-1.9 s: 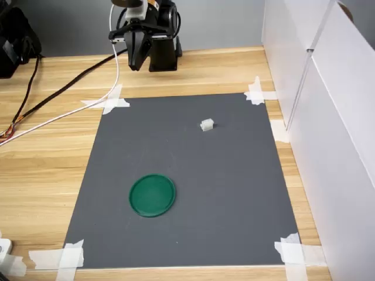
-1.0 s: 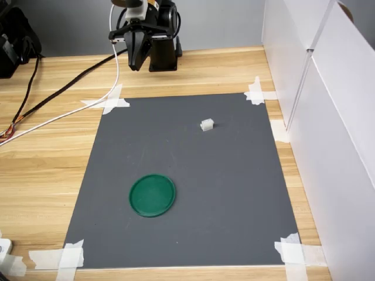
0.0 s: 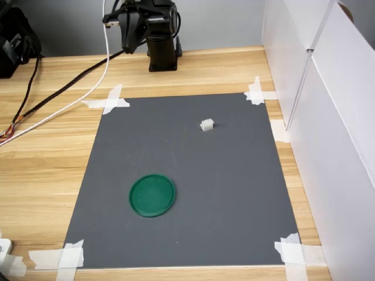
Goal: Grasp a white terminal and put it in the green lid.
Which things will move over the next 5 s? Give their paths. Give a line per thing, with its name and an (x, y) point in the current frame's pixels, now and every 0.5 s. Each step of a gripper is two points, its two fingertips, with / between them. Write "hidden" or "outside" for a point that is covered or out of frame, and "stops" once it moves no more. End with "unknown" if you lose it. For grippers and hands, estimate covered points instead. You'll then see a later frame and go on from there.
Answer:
gripper: (129, 54)/(129, 54) (121, 58)/(121, 58) (135, 87)/(135, 87) (192, 83)/(192, 83) (212, 75)/(212, 75) (209, 71)/(200, 80) (213, 75)/(202, 89) (214, 95)/(212, 115) (212, 105)/(212, 128) (209, 114)/(208, 132) (207, 123)/(206, 126)

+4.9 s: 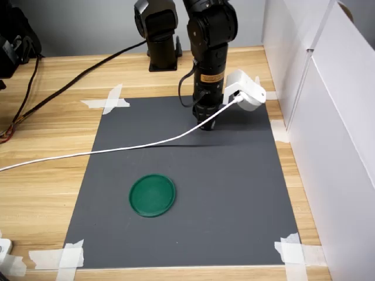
white terminal block: (209, 124) (212, 114) (189, 107) (163, 120) (145, 153) (140, 180) (136, 185) (131, 183) stops
gripper: (207, 121)/(206, 129) (210, 113)/(209, 117) (189, 106)/(187, 110) (157, 114)/(153, 117) (145, 157)/(140, 161) (141, 181)/(136, 185) (145, 183)/(135, 190) (156, 175)/(130, 193) (152, 147)/(134, 155) (149, 137)/(149, 137) (129, 137)/(114, 147)

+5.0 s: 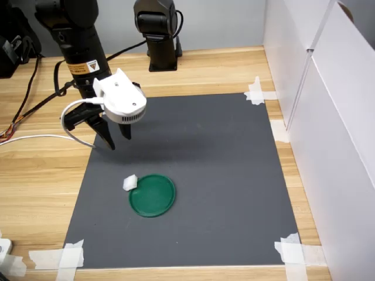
round green lid: (152, 196) (152, 196) (153, 196) (154, 198) (157, 200) stops
gripper: (129, 137)/(114, 147) (134, 150)/(102, 165) (139, 166)/(110, 182) (138, 176)/(119, 187) (129, 179)/(125, 181) (124, 168)/(123, 168) (128, 159)/(110, 172) (137, 162)/(112, 181) (139, 170)/(115, 190) (139, 176)/(118, 193) (136, 180)/(124, 189)

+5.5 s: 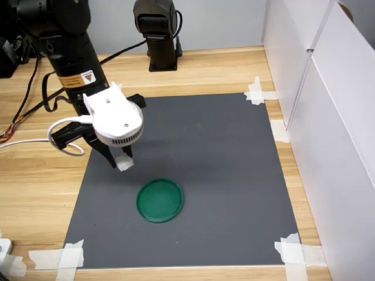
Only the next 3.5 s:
white terminal block: (124, 162) (146, 176) (156, 187) (153, 198) (151, 202) stops
gripper: (129, 156)/(115, 165) (159, 158)/(146, 168) (161, 180)/(148, 190) (163, 181)/(145, 194) (166, 183)/(145, 197) (125, 122)/(125, 122) (119, 28)/(119, 28) (137, 39)/(137, 39)

